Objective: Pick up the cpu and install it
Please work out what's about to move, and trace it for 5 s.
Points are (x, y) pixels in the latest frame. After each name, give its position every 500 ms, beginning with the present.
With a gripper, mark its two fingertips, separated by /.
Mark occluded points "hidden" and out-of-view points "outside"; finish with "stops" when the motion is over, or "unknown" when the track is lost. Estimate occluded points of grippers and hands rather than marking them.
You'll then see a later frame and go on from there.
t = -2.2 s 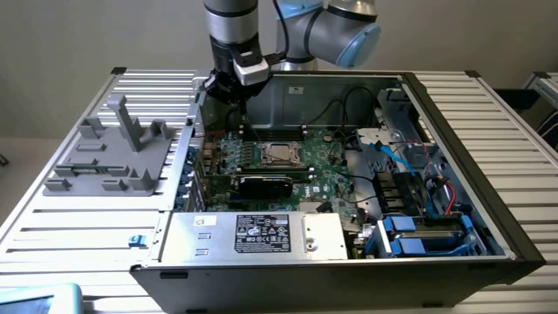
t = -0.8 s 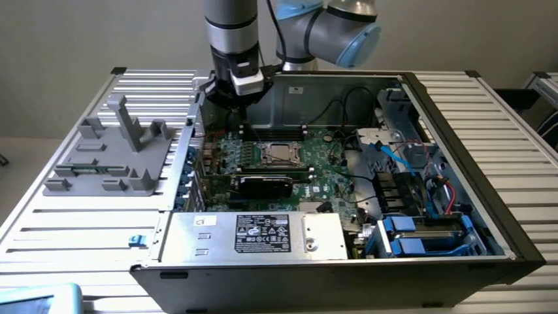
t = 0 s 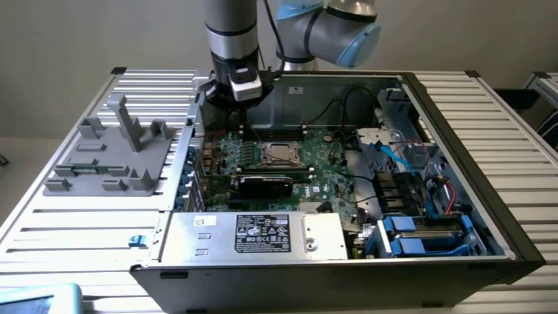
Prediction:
thin metal CPU socket lever: (255, 133) (256, 133) (258, 133) (259, 133) (263, 133) (268, 133) stops
gripper: (243, 120)/(243, 120) (243, 120)/(244, 120) (245, 119)/(246, 119) (249, 118)/(250, 118) (254, 117)/(254, 117) (259, 116)/(260, 116) stops

